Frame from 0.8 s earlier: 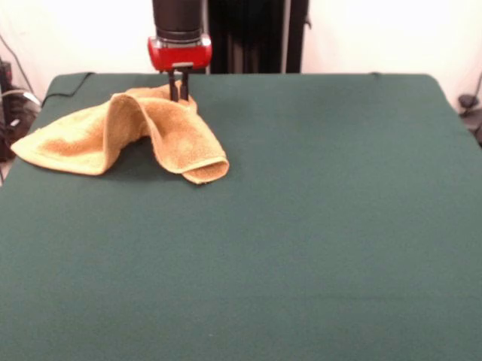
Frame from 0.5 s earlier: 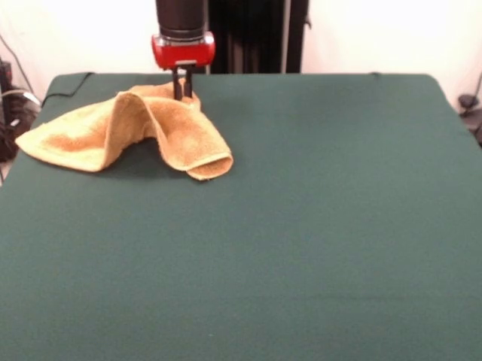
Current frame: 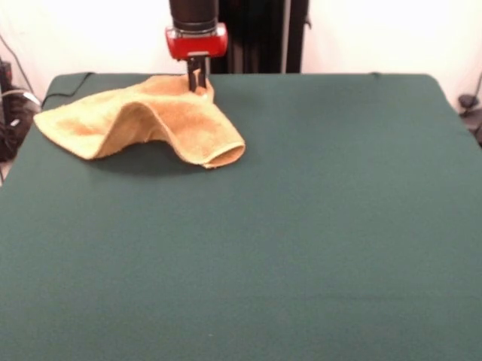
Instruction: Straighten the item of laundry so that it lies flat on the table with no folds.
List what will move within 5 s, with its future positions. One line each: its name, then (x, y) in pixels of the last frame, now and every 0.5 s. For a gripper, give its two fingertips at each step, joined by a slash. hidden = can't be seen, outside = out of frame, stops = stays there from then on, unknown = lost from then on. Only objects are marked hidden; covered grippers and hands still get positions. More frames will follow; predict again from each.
orange towel: (143, 120) (148, 127) stops
gripper: (201, 89)/(201, 89) (210, 82)/(210, 82) (210, 81)/(210, 81) (211, 81)/(211, 81) (211, 81)/(211, 81) (223, 80)/(202, 81) (228, 79)/(206, 80) (229, 79)/(208, 80) (226, 78)/(204, 79) (226, 60)/(203, 61) (253, 8)/(228, 11)

